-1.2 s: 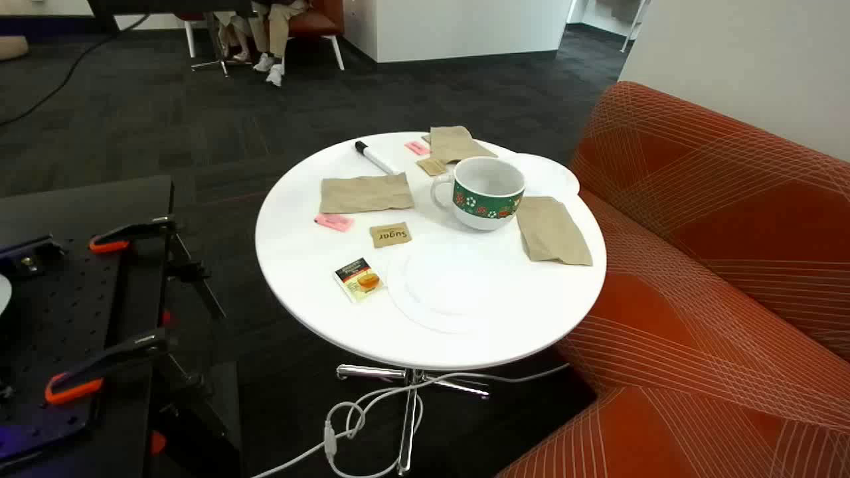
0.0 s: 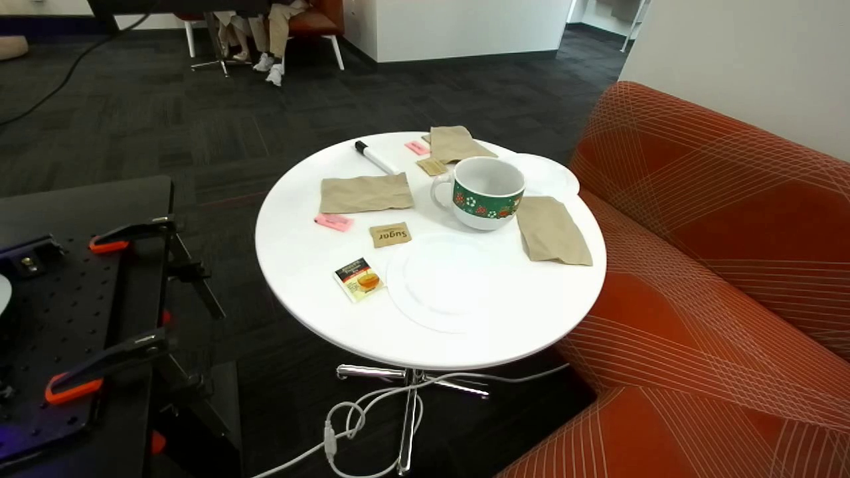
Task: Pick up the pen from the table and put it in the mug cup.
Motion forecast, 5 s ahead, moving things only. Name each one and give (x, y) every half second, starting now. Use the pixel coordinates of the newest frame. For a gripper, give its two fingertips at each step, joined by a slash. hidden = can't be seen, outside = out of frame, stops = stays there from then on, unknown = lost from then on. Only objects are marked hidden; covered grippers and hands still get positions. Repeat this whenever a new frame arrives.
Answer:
white marker pen with black cap: (377, 159) (377, 159) (377, 159) (377, 159) (377, 159) (377, 159) (377, 159) (377, 158) (382, 155) (385, 138) (414, 104)
gripper: (258, 9)/outside (302, 41)/(294, 20) (321, 73)/(329, 50) (337, 105)/(355, 84) (360, 126)/(382, 105) (373, 144)/(396, 124) (376, 158)/(400, 140) (379, 167)/(399, 152) (388, 162)/(395, 157) (391, 146)/(396, 142) (413, 101)/(417, 96)

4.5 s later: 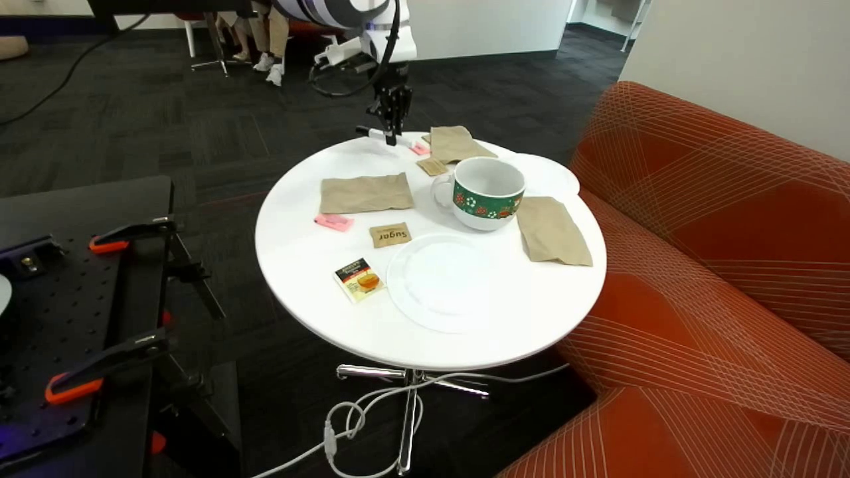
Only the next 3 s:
white marker pen with black cap: (385, 137) (416, 102) (450, 75) (488, 77) (508, 90) (510, 119) (512, 149)
gripper: (392, 143)/(396, 139) (416, 98)/(419, 94) (462, 75)/(466, 70) (498, 77)/(502, 71) (523, 93)/(527, 88) (521, 130)/(524, 125) (519, 154)/(522, 150)

